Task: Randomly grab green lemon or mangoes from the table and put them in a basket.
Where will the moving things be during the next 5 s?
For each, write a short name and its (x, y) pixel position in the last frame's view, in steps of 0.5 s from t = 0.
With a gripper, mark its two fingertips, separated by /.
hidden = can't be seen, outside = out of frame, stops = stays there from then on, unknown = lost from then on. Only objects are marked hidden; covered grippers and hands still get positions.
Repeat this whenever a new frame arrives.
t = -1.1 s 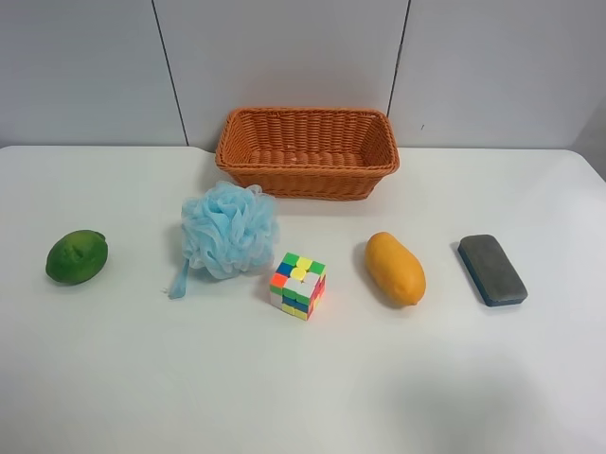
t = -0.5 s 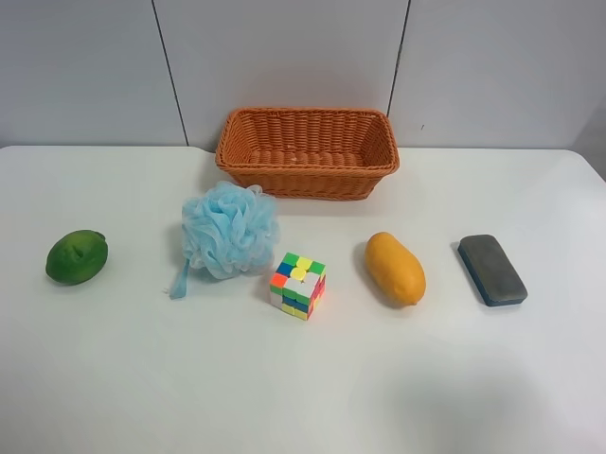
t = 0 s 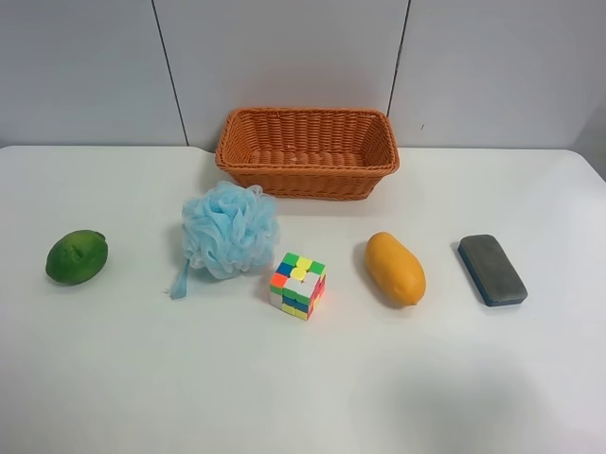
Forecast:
yellow mango: (395, 269) (395, 269) (395, 269) (395, 269) (395, 269) (395, 269) (395, 269) (408, 249) (422, 156) (364, 113) (324, 145)
black robot gripper: outside outside (529, 216)/(576, 194) (406, 252)/(472, 219) (383, 285)/(440, 251) (383, 288)/(431, 259) (383, 292)/(422, 266) (391, 272)/(434, 246) (400, 180)/(454, 151) (346, 129)/(392, 113) (309, 154)/(346, 140)

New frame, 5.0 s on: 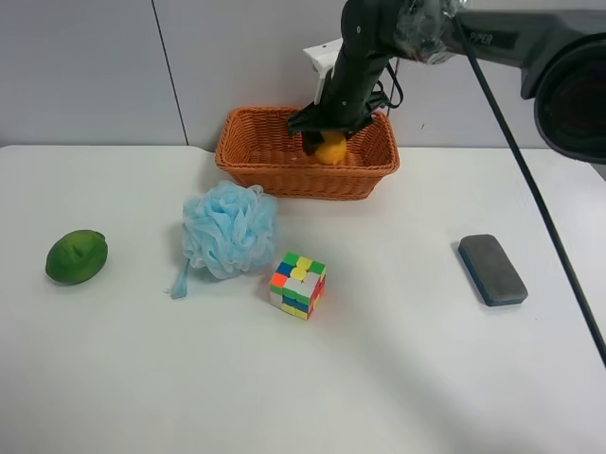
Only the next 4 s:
yellow mango: (324, 145) (317, 144) (315, 151) stops
black robot gripper: (309, 154)/(346, 140) (301, 154)/(339, 140) (303, 144)/(356, 127) outside outside outside outside outside outside

